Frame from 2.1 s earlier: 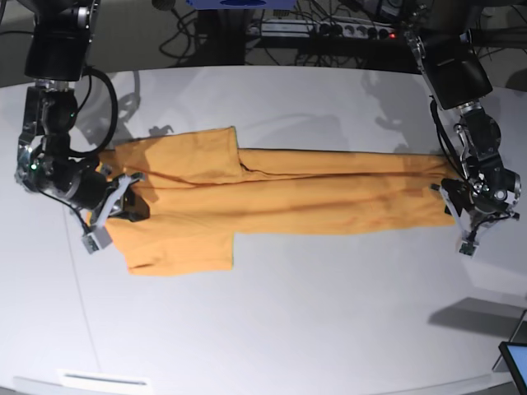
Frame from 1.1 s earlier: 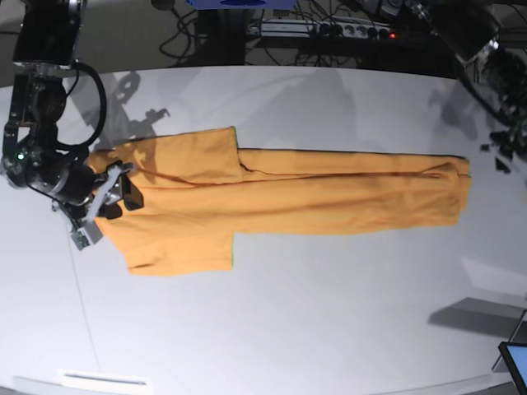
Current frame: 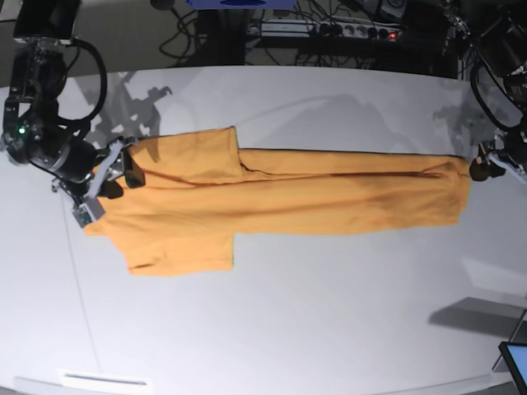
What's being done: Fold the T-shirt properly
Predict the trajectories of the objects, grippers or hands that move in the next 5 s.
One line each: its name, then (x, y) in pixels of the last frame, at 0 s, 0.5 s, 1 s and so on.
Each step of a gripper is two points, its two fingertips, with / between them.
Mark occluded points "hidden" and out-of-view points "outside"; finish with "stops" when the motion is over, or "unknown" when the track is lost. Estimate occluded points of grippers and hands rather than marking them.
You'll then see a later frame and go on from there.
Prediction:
robot's left gripper: (486, 171)/(470, 174) (474, 154)/(458, 156) (492, 150)/(476, 153) (481, 155)/(463, 158) (471, 163)/(454, 167) (479, 150)/(462, 154) (483, 147)/(467, 152) (483, 151)/(465, 155) (481, 171)/(464, 176) (464, 169)/(447, 173) (471, 159)/(454, 164)
robot's right gripper: (140, 184)/(121, 193) (137, 177)/(118, 186) (131, 176)/(112, 186) (133, 176)/(115, 185) (134, 169)/(115, 178) (134, 169)/(115, 178) (134, 169)/(116, 178) (137, 168)/(119, 177) (157, 160)/(138, 171) (156, 165)/(138, 175) (156, 165)/(138, 175)

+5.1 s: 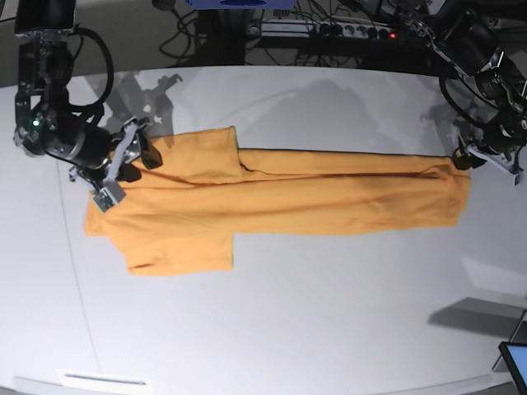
robot's left gripper: (469, 158)/(453, 164) (465, 162)/(448, 168) (466, 165)/(439, 174) (467, 164)/(437, 175) (451, 181)/(424, 193) (445, 180)/(426, 188) (431, 181)/(424, 183) (430, 180)/(428, 181) (453, 172)/(451, 172) (429, 199)/(425, 198) (410, 198)/(406, 197)

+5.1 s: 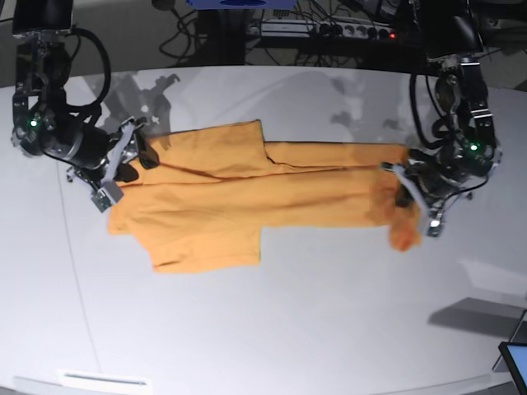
orange T-shirt: (252, 193) (245, 193) (241, 193) stops
robot's left gripper: (401, 197)/(397, 196) (365, 181)/(362, 179) (353, 172)/(350, 170) (353, 182)/(350, 179) (343, 180)/(340, 177) (343, 179)/(340, 176) (339, 191)/(318, 172) (297, 197)/(276, 174) (352, 210)/(344, 205) (385, 207)/(385, 207) (394, 200)/(394, 200)

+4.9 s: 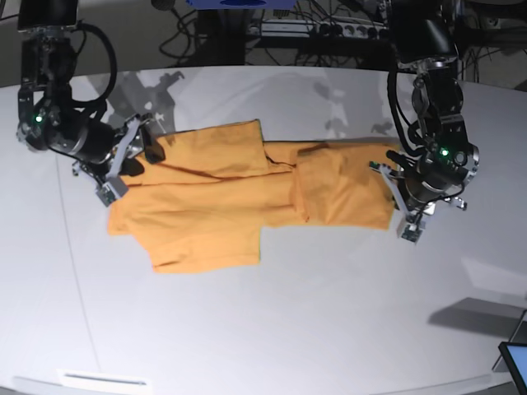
robot's left gripper: (394, 199)/(393, 199) (388, 201)/(388, 201) (380, 195)/(380, 195) (378, 210)/(378, 210) (363, 180)/(363, 180) (359, 167)/(358, 167) (364, 181)/(364, 181) (372, 202)/(372, 202) (391, 200)/(391, 200) (387, 204)/(387, 204) (375, 203)/(375, 203)

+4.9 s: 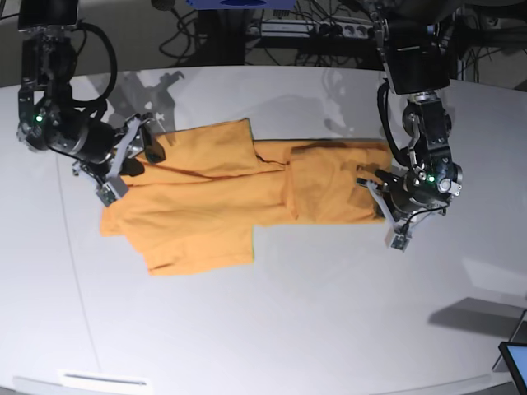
robot's left gripper: (376, 201)/(375, 201) (396, 228)/(396, 228) (407, 204)/(407, 204) (479, 149)/(479, 149) (476, 147)/(476, 147) (474, 142)/(474, 142) (470, 117)/(470, 117) (463, 114)/(463, 114) stops
robot's right gripper: (160, 160)/(141, 170) (155, 180)/(136, 190) (98, 202)/(72, 208) (105, 206)/(87, 206) (139, 238)/(118, 243) (149, 236)/(124, 242) (162, 261)/(135, 269) (194, 258)/(168, 270) (179, 279)/(152, 289) (172, 276)/(148, 284) (159, 271)/(134, 278)

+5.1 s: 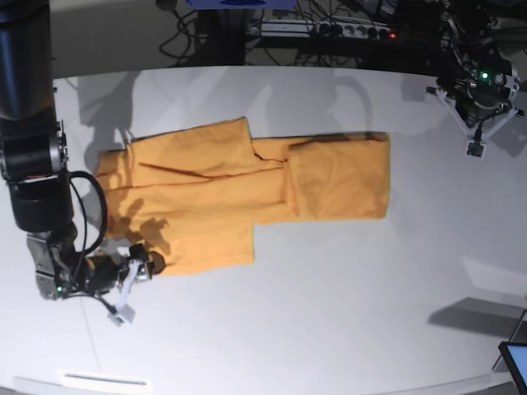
robot's right gripper: (161, 268)/(136, 275) (187, 263)/(163, 270) (181, 264)/(171, 268) (170, 266)/(170, 266) (166, 262)/(165, 262) (176, 265)/(175, 266) (165, 262)/(164, 263) (151, 250)/(151, 251) (161, 224)/(160, 225) (171, 200)/(168, 204) (168, 206)/(148, 225)

